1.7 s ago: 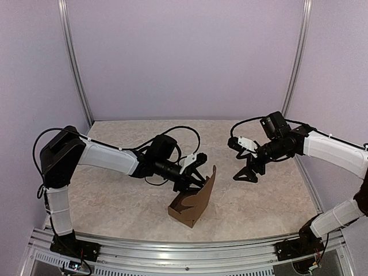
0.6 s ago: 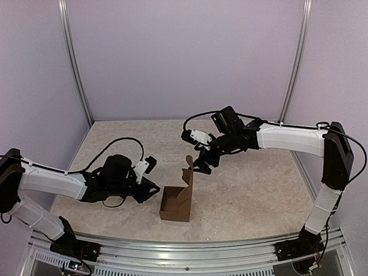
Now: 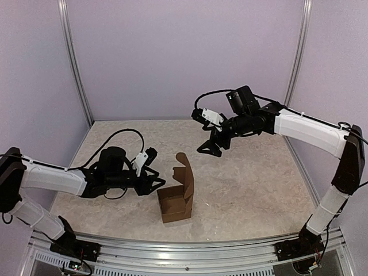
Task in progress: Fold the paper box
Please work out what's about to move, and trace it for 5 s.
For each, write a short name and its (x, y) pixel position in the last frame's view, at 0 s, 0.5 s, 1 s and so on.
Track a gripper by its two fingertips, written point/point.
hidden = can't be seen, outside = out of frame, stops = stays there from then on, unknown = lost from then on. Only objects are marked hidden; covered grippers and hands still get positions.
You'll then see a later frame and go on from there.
brown cardboard box: (178, 197) (181, 187) (184, 176) (183, 167) (181, 166) (181, 166) (183, 171) (183, 175) (181, 186) (176, 196) (174, 197)
robot's left gripper: (159, 175)/(165, 182) (185, 176)/(185, 178) (178, 171)/(178, 171) (167, 156)/(169, 158) (163, 147)/(167, 149) (168, 151)/(168, 152) (175, 153)/(176, 153) (175, 161)/(176, 161) (170, 171)/(171, 172) (162, 183)/(166, 186) (155, 187)/(161, 191)
robot's right gripper: (198, 151)/(204, 129) (216, 178)/(216, 154) (217, 178)/(217, 154) (209, 165)/(212, 151) (205, 162)/(209, 153) (202, 164)/(205, 158) (198, 166)/(198, 164) (202, 171)/(202, 168) (197, 184)/(197, 180) (191, 197)/(190, 192) (192, 199)/(190, 193)

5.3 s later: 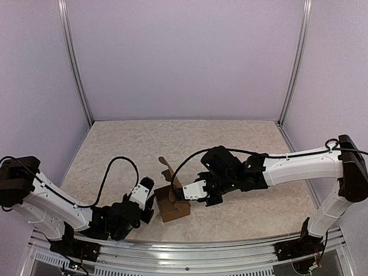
brown cardboard box: (173, 197) (172, 196) (172, 195) (174, 183) (175, 171) (175, 174) (175, 183) (176, 185) stops
robot's left gripper: (148, 191)/(155, 194) (141, 185)/(154, 191) (163, 164)/(170, 175) (173, 170)/(173, 170) (168, 155)/(169, 155) (167, 159)/(167, 160) (164, 170)/(166, 171) (155, 175)/(161, 180) (155, 183)/(162, 189) (145, 191)/(156, 201) (139, 155)/(152, 158)
robot's right gripper: (192, 198)/(190, 192) (193, 201)/(190, 189) (194, 206)/(190, 190) (194, 205)/(190, 189) (194, 170)/(195, 156) (188, 171)/(188, 159) (185, 184)/(183, 171) (186, 189)/(183, 176) (190, 195)/(185, 179) (195, 202)/(186, 177) (197, 205)/(188, 182)

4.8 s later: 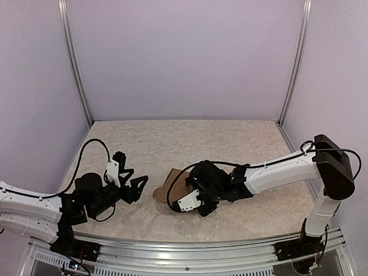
brown cardboard box: (175, 186) (178, 184) (180, 186) (182, 185) (183, 185) (184, 187) (182, 188) (179, 188) (180, 193) (183, 198) (182, 199)
robot's left gripper: (133, 170)/(147, 176) (163, 164)/(175, 168) (171, 171)/(183, 176) (177, 172)/(189, 179) (170, 170)/(181, 177) (170, 169)/(181, 175) (178, 176)/(189, 183) (165, 172)/(176, 179) (175, 180)/(184, 190) (187, 190)/(193, 202) (187, 192)/(191, 203)
robot's right gripper: (197, 207)/(187, 184) (198, 203)/(190, 179) (202, 198)/(197, 171) (215, 189)/(212, 162) (192, 167)/(196, 151) (192, 173)/(194, 163) (196, 183)/(199, 173) (210, 204)/(211, 194) (208, 153)/(212, 137) (207, 180)/(207, 176) (194, 182)/(194, 181)

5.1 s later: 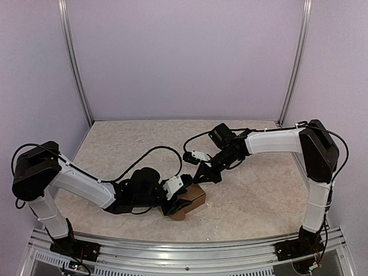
brown cardboard box: (182, 200) (183, 197) (184, 195) (183, 193) (177, 194) (174, 194) (185, 192) (196, 189) (200, 189) stops
robot's left gripper: (186, 192)/(191, 203) (183, 185)/(188, 197) (175, 184)/(182, 195) (149, 179)/(159, 186) (153, 189)/(164, 191) (133, 203)/(146, 202) (129, 206)/(141, 203) (145, 201)/(156, 199) (164, 189)/(176, 188) (160, 191)/(170, 191) (175, 188)/(185, 194)
robot's right gripper: (194, 182)/(194, 182) (194, 182)/(194, 182) (195, 182)/(195, 182) (203, 187)/(203, 187) (205, 187)/(205, 187) (183, 171)/(183, 169) (179, 192)/(178, 190) (207, 182)/(207, 181) (215, 177)/(215, 175) (218, 179)/(218, 177) (216, 175)/(216, 173)

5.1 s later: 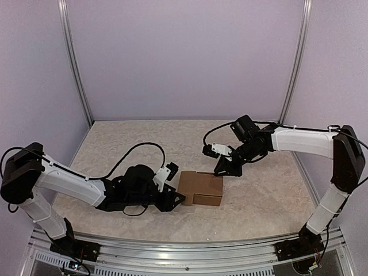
brown cardboard box: (200, 189) (201, 188) (204, 185) (208, 183) (207, 183) (205, 184) (208, 183) (208, 181) (205, 177) (204, 178) (204, 181)
robot's left gripper: (175, 190)/(184, 198) (172, 193)/(182, 202) (170, 188)/(180, 195) (169, 182)/(179, 189) (162, 179)/(173, 185) (161, 178)/(171, 180) (164, 173)/(173, 174) (176, 174)/(183, 174) (182, 178)/(188, 179) (181, 176)/(186, 177) (166, 189)/(173, 192)
robot's right gripper: (215, 174)/(216, 171) (217, 176)/(217, 169) (217, 182)/(218, 172) (225, 179)/(227, 165) (220, 195)/(218, 183) (217, 198)/(215, 190) (220, 202)/(219, 195) (226, 203)/(224, 195) (212, 202)/(209, 194) (207, 198)/(204, 190) (207, 206)/(203, 195)

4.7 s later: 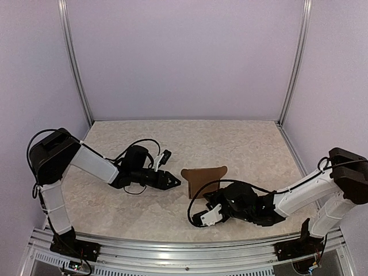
brown cardboard box: (204, 181) (204, 182) (204, 180) (204, 177) (203, 176) (199, 183) (193, 198) (193, 198) (196, 199) (199, 200) (205, 201)
robot's left gripper: (174, 182)/(180, 183) (174, 197)/(180, 202) (198, 192)/(203, 195) (195, 188)/(199, 190) (178, 177)/(182, 179) (151, 192)/(156, 194) (135, 187)/(141, 189) (165, 181)/(175, 185) (179, 194)/(185, 197) (181, 197)/(185, 199) (189, 198)/(189, 199)
robot's right gripper: (207, 204)/(204, 195) (205, 189)/(202, 177) (218, 131)/(222, 124) (207, 155)/(209, 149) (205, 165)/(207, 159) (187, 184)/(187, 175) (190, 179)/(190, 168) (205, 163)/(207, 151) (207, 173)/(209, 162) (208, 177)/(210, 167) (209, 179)/(210, 170)

